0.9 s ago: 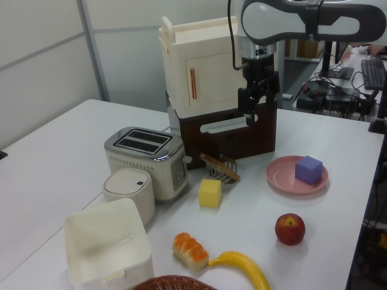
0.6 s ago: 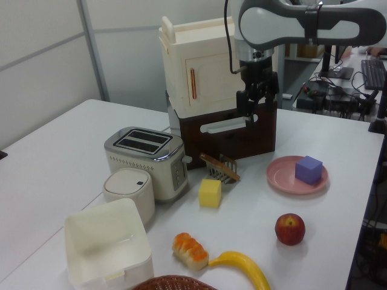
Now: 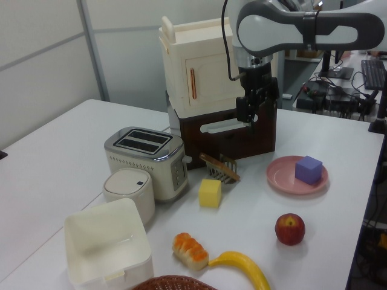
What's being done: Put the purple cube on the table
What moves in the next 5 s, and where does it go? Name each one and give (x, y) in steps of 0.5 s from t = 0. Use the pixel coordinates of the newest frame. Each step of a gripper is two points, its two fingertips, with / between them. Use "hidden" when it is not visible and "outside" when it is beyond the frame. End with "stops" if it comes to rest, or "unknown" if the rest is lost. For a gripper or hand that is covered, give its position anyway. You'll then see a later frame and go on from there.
gripper: (270, 118)/(252, 133) (279, 123)/(260, 137) (296, 117)/(273, 129) (304, 114)/(281, 125) (305, 124)/(282, 137) (319, 127)/(300, 143) (307, 139)/(291, 152) (313, 140)/(296, 151) (316, 147)/(299, 157) (316, 148)/(299, 159) (317, 156)/(300, 167)

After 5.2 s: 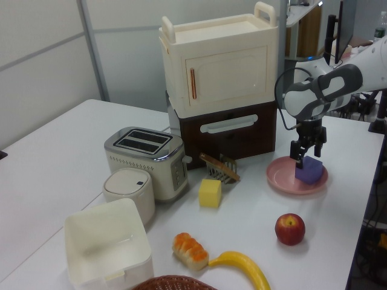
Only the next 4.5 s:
purple cube: (308, 170) (308, 169) (306, 166) (274, 149) (251, 158) (244, 187) (249, 214) stops
gripper: (317, 157)/(301, 168) (315, 163)/(303, 171) (313, 160)/(303, 166) (279, 143)/(267, 150) (257, 153)/(244, 160) (248, 176)/(236, 185) (249, 172)/(231, 189) (245, 154)/(226, 169) (248, 122)/(228, 137) (256, 120)/(238, 136)

